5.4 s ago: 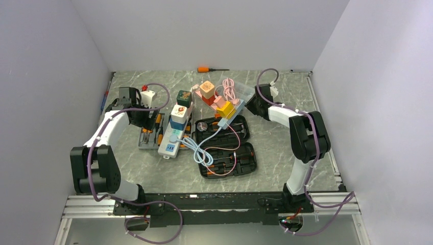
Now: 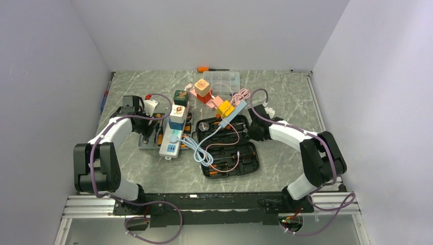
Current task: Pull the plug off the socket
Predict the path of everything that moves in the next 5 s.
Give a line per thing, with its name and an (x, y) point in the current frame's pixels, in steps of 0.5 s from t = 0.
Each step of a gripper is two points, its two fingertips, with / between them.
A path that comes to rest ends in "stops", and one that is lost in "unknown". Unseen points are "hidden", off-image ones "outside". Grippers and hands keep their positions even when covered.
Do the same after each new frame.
black tool case: (227, 146) (234, 146) (241, 145) (247, 145) (254, 144) (261, 144) (267, 143) (274, 143) (281, 142) (287, 142) (294, 141)
robot's left gripper: (135, 125)/(150, 133) (136, 124)/(150, 133) (136, 125)/(150, 133) (136, 126)/(150, 134) (136, 125)/(150, 133) (136, 125)/(150, 134) (135, 125)/(150, 134) (130, 128)/(143, 134) (129, 127)/(142, 132) (129, 127)/(140, 131) (127, 127)/(138, 131)
robot's right gripper: (251, 136)/(253, 137) (291, 143)/(292, 144) (297, 135)/(301, 139) (265, 118)/(273, 121) (243, 121)/(246, 121) (244, 127)/(245, 127) (268, 130)/(270, 131) (250, 100)/(259, 103) (208, 122)/(220, 119) (191, 136)/(206, 127) (185, 152)/(193, 143)

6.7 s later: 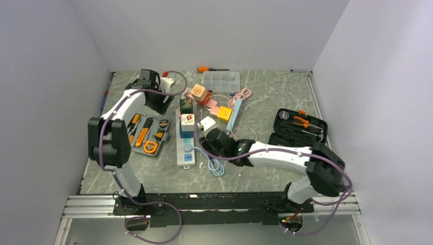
small pink charger: (214, 111) (214, 111) (214, 111) (215, 114) (216, 116) (215, 118) stops
robot's left gripper: (153, 105)/(165, 112) (156, 112)/(167, 119) (139, 114)/(151, 121) (139, 100)/(153, 106) (146, 99)/(159, 105) (147, 99)/(160, 106) (147, 102)/(160, 109) (147, 102)/(159, 109) (145, 102)/(158, 110) (145, 106)/(157, 113) (148, 109)/(160, 117)
robot's right gripper: (206, 149)/(213, 144) (210, 79)/(227, 78) (200, 80)/(216, 79) (194, 92)/(205, 92) (198, 94)/(208, 95) (204, 97)/(213, 99) (209, 104)/(218, 105) (198, 83)/(202, 84) (195, 94)/(198, 95) (215, 90)/(218, 92) (217, 88)/(227, 92)

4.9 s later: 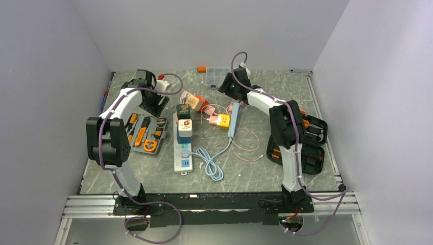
white power strip with cube adapters: (183, 140) (183, 140) (183, 140) (183, 140) (183, 140) (183, 138) (185, 132) (181, 127) stops
round light blue plug: (185, 153) (185, 153) (185, 153) (185, 153) hidden (185, 151) (187, 143) (182, 137) stops
small pink charger: (213, 120) hidden hidden (213, 120) (213, 120) (212, 118) (213, 117) (214, 113) (216, 111) stops
robot's left gripper: (148, 109)/(160, 116) (151, 113)/(162, 122) (147, 117)/(160, 127) (149, 122)/(163, 133) (151, 129)/(164, 139) (150, 130)/(159, 149) (160, 141)/(162, 161) (168, 142)/(169, 161) (173, 141)/(174, 156) (175, 142)/(175, 148) (175, 143)/(175, 149)
robot's right gripper: (219, 90)/(227, 94) (207, 112)/(221, 109) (200, 152)/(211, 142) (196, 163)/(205, 151) (194, 154)/(199, 146) (194, 152)/(195, 151) (195, 146)/(196, 144) (189, 141)/(191, 139) (187, 141)/(189, 139) (188, 138)/(190, 136) (187, 142)/(196, 134)

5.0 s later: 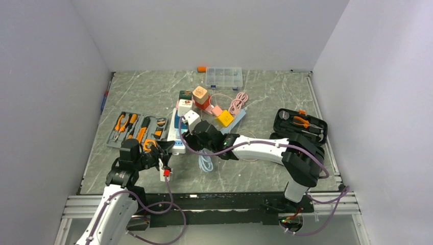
white power strip with cube adapters: (181, 124) (180, 123) (180, 125) (180, 130) (178, 132) (176, 133) stops
round light blue plug: (181, 134) (178, 133) (178, 137) hidden hidden hidden (201, 147) stops
robot's left gripper: (175, 143)/(175, 149) (173, 142)/(173, 148) (172, 145)/(171, 151) (174, 151)/(172, 156) (174, 150)/(173, 155) (173, 157)/(169, 168) (172, 152)/(169, 170) (174, 126)/(177, 145) (176, 106)/(182, 124) (176, 100)/(184, 118) (177, 98)/(186, 115)
robot's right gripper: (187, 142)/(196, 134) (187, 139)/(193, 134) (186, 138)/(189, 136) (189, 139)/(192, 137) (199, 137)/(202, 136) (210, 150)/(213, 149) (209, 138)/(220, 133) (232, 113)/(242, 113) (232, 116)/(242, 117) (236, 134)/(244, 135) (219, 150)/(226, 149)

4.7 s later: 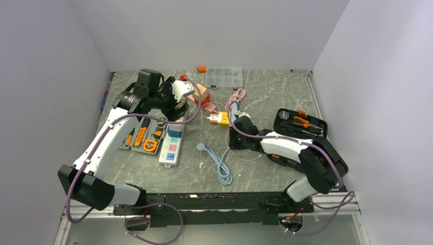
pink strip with red and tan cubes: (200, 97) (200, 97) (200, 97) (200, 97) (200, 97) (198, 98) (195, 99) (192, 99) stops
coiled pink cable: (235, 99) (235, 99) (235, 99) (235, 99) (234, 100) (231, 103) (230, 106) stops
robot's left gripper: (176, 97)/(185, 115) (178, 99)/(187, 116) (178, 104)/(187, 120) (178, 104)/(187, 120) (179, 100)/(186, 121) (206, 105)/(210, 126) (213, 115)/(216, 133) (220, 120)/(222, 135) (223, 122)/(223, 132) (222, 121)/(222, 132) (219, 120)/(219, 131)
robot's right gripper: (230, 145)/(237, 145) (216, 134)/(225, 132) (230, 125)/(240, 125) (229, 130)/(239, 129) (232, 130)/(237, 130) (231, 131)/(236, 130) (230, 133)/(235, 132) stops

